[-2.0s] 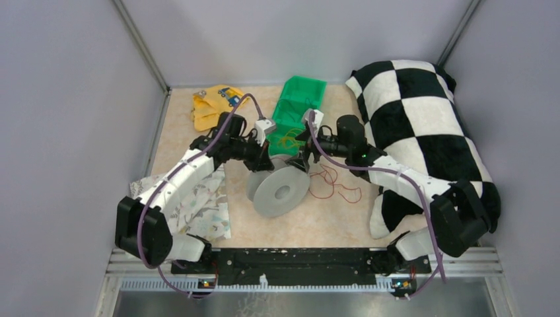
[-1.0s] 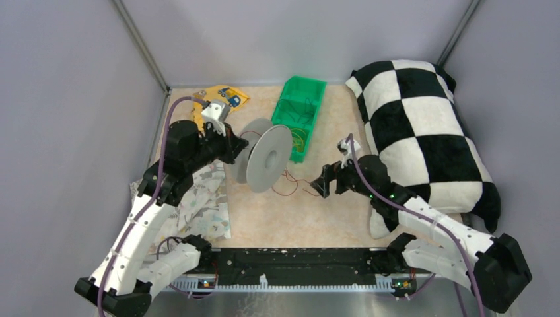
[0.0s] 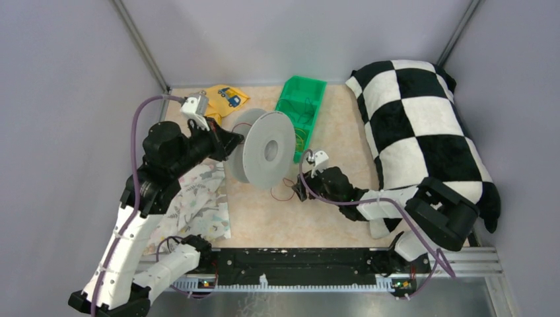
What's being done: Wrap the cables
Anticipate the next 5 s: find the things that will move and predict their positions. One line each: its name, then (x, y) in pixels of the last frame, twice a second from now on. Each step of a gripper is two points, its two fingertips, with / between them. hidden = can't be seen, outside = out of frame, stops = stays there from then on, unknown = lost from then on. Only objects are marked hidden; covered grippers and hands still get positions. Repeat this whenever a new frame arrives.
grey plastic spool: (262, 148) (256, 140) (250, 135) (245, 130) (234, 123) (224, 118) (237, 119) (229, 106) (223, 107) (225, 108) (227, 117)
thin red cable: (283, 181) (279, 180) (276, 180) (273, 180) (295, 173) (298, 171) (257, 167) (254, 169) (270, 175) (271, 176) (263, 185)
robot's left gripper: (242, 134)/(242, 134) (240, 130)/(240, 130) (226, 121)/(226, 121) (221, 119)/(221, 119) (217, 113)/(217, 113) (202, 105)/(202, 105) (217, 110)/(217, 110) (200, 96)/(200, 96) (197, 98)/(197, 98) (196, 102)/(196, 102) (208, 112)/(208, 112)
robot's right gripper: (293, 186)/(305, 179) (282, 183)/(295, 173) (278, 185)/(290, 176) (281, 187)/(288, 182) (320, 176)/(320, 176) (353, 185)/(358, 185) (311, 192)/(327, 182) (265, 180)/(280, 165) (247, 172)/(260, 160) (261, 178)/(261, 178) (266, 220)/(266, 220)

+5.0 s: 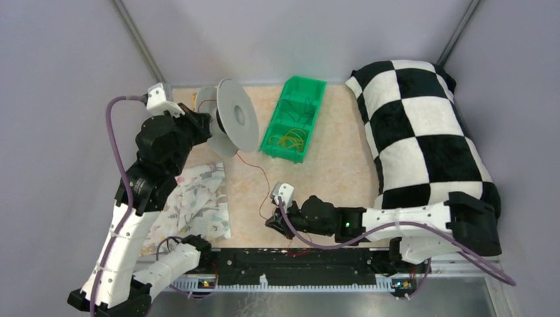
grey plastic spool: (227, 118) (224, 121) (233, 142) (246, 165) (255, 178) (262, 168) (267, 148) (245, 133) (228, 140) (235, 151) (243, 151)
thin red cable: (263, 186) (258, 200) (274, 194) (290, 174) (289, 160) (298, 172) (295, 184) (272, 186) (261, 192) (265, 198) (260, 199)
robot's left gripper: (207, 113)/(207, 113) (208, 115)/(208, 115) (223, 135)/(223, 135) (235, 150)/(235, 150) (243, 168)/(243, 168) (247, 166)/(247, 166) (246, 135)/(246, 135) (221, 126)/(221, 126) (208, 136)/(208, 136) (225, 142)/(225, 142) (233, 134)/(233, 134)
robot's right gripper: (266, 221)/(266, 221) (262, 235)/(262, 235) (274, 192)/(274, 192) (284, 131)/(284, 131) (303, 117)/(303, 117) (304, 163)/(304, 163) (286, 183)/(286, 183) (264, 195)/(264, 195) (248, 191)/(248, 191) (247, 191)/(247, 191) (248, 199)/(248, 199)

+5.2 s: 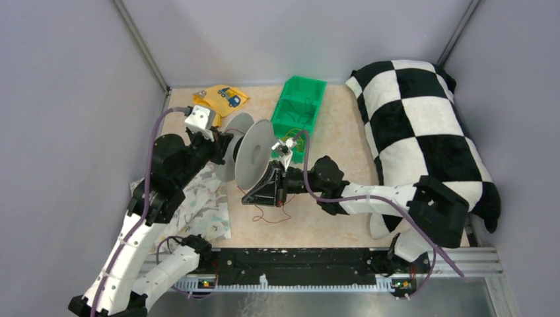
grey plastic spool: (246, 151) (232, 149) (227, 145) (218, 133) (209, 118) (209, 119) (211, 121) (212, 122) (215, 124) (227, 135) (238, 159)
thin red cable: (259, 200) (243, 205) (242, 201) (242, 187) (238, 174) (237, 173) (239, 174) (240, 176) (235, 182) (244, 165) (266, 138)
robot's left gripper: (231, 132)/(231, 132) (223, 131)/(223, 131) (221, 131)/(221, 131) (199, 112)/(199, 112) (191, 102)/(191, 102) (192, 103)/(192, 103) (193, 104)/(193, 104) (194, 105)/(194, 105) (190, 102)/(190, 102) (209, 112)/(209, 112) (230, 143)/(230, 143)
robot's right gripper: (243, 201)/(243, 201) (240, 215)/(239, 214) (241, 217)/(237, 213) (256, 197)/(264, 180) (264, 219)/(278, 203) (260, 222)/(273, 208) (261, 216)/(274, 205) (274, 215)/(278, 212) (260, 218)/(260, 218) (243, 167)/(243, 167) (284, 68)/(284, 68)

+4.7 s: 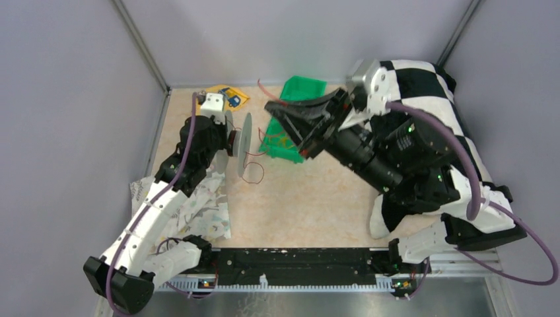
grey plastic spool: (235, 143) (241, 168) (250, 179) (251, 184) (251, 189) (251, 190) (229, 162) (206, 133) (183, 115) (191, 113) (222, 118)
thin red cable: (256, 145) (277, 131) (308, 112) (312, 129) (317, 145) (320, 157) (305, 140) (290, 123) (274, 123) (265, 150) (266, 163)
robot's left gripper: (224, 126)/(224, 126) (235, 152)/(235, 152) (245, 161)/(245, 161) (247, 176)/(247, 176) (251, 180)/(251, 180) (246, 169)/(246, 169) (227, 149)/(227, 149) (187, 111)/(187, 111) (152, 117)/(152, 117) (147, 118)/(147, 118) (217, 111)/(217, 111)
robot's right gripper: (268, 104)/(268, 104) (306, 44)/(306, 44) (373, 12)/(373, 12) (374, 65)/(374, 65) (400, 86)/(400, 86) (404, 95)/(404, 95) (404, 95)/(404, 95) (400, 96)/(400, 96) (370, 117)/(370, 117) (327, 176)/(327, 176) (292, 189)/(292, 189)

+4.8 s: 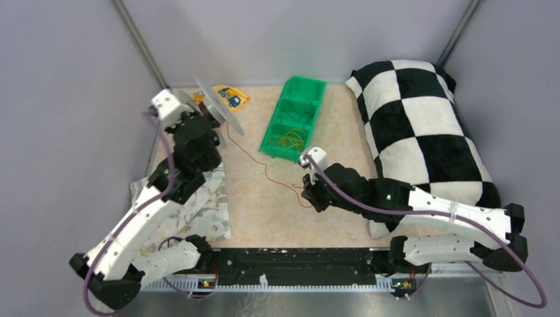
grey plastic spool: (210, 110) (245, 133) (264, 148) (267, 157) (273, 164) (274, 159) (275, 155) (272, 135) (257, 143) (258, 150) (266, 166)
thin red cable: (263, 166) (272, 158) (275, 156) (277, 150) (286, 138) (284, 144) (282, 150) (278, 143) (264, 155) (261, 158) (267, 166)
robot's left gripper: (191, 109)/(191, 109) (251, 118)/(251, 118) (253, 130)/(253, 130) (261, 136)/(261, 136) (271, 155)/(271, 155) (273, 170)/(273, 170) (261, 140)/(261, 140) (249, 121)/(249, 121) (233, 134)/(233, 134) (238, 140)/(238, 140) (252, 143)/(252, 143)
robot's right gripper: (302, 193)/(302, 193) (287, 165)/(287, 165) (279, 142)/(279, 142) (288, 114)/(288, 114) (313, 62)/(313, 62) (331, 93)/(331, 93) (329, 135)/(329, 135) (309, 169)/(309, 169) (284, 195)/(284, 195) (266, 186)/(266, 186) (268, 173)/(268, 173)

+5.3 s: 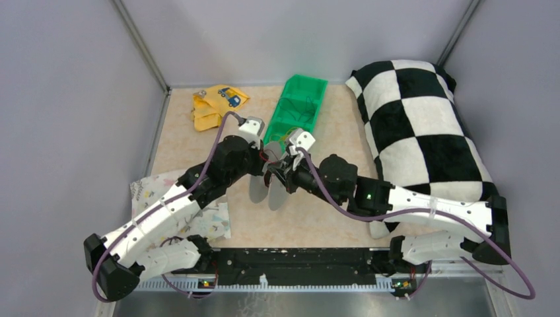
grey plastic spool: (270, 177) (277, 193) (279, 203) (286, 208) (283, 207) (283, 201) (284, 192) (280, 186) (280, 187) (280, 191) (277, 194)
thin red cable: (270, 171) (276, 185) (279, 191) (286, 198) hidden hidden hidden hidden hidden hidden hidden
robot's left gripper: (267, 156)/(267, 156) (276, 171)/(276, 171) (280, 181)/(280, 181) (290, 181)/(290, 181) (293, 181)/(293, 181) (293, 180)/(293, 180) (290, 172)/(290, 172) (280, 166)/(280, 166) (276, 167)/(276, 167) (272, 177)/(272, 177) (266, 182)/(266, 182)
robot's right gripper: (268, 165)/(268, 165) (279, 155)/(279, 155) (296, 174)/(296, 174) (304, 195)/(304, 195) (304, 200)/(304, 200) (303, 199)/(303, 199) (308, 189)/(308, 189) (301, 191)/(301, 191) (299, 188)/(299, 188) (302, 195)/(302, 195) (295, 199)/(295, 199)

